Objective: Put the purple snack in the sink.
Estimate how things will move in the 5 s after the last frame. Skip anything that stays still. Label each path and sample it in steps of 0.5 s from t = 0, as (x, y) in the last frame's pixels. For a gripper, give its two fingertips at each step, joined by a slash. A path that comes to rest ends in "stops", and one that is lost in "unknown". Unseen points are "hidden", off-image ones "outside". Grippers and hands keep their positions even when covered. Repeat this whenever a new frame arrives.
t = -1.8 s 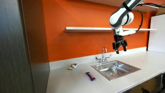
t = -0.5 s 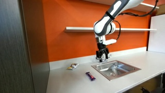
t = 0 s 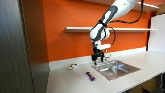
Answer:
purple snack bar: (90, 76) (90, 76) (90, 76) (90, 76) (90, 76) (90, 76) (90, 76) (91, 76) (91, 76) (92, 75) (92, 69)
gripper: (102, 62)/(96, 65) (99, 65)/(93, 68) (96, 70)/(90, 73) (94, 71)/(88, 74) (94, 72)/(87, 75) (94, 73)/(87, 76) (94, 74)/(88, 77) (94, 75)/(89, 77) (92, 76)/(90, 77) (93, 75)/(91, 76) (93, 69)/(91, 70)

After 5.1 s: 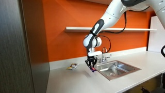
purple snack bar: (92, 68) (96, 65) (105, 63) (112, 62) (114, 65) (113, 69) (112, 73) (112, 74) stops
gripper: (93, 68)/(91, 69) (97, 65)/(95, 66) (106, 63)/(103, 64) (113, 63)/(111, 63) (116, 65)/(113, 65) (115, 69)/(112, 69) (113, 73)/(111, 73) (112, 76)/(110, 76) (112, 76)/(110, 76) (113, 75)/(108, 76) (113, 69)/(106, 70)

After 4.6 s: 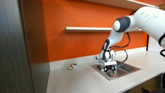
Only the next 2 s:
gripper: (113, 74)/(108, 75) (113, 68)/(106, 69) (113, 65)/(106, 67) (113, 63)/(106, 65) (115, 62)/(108, 64)

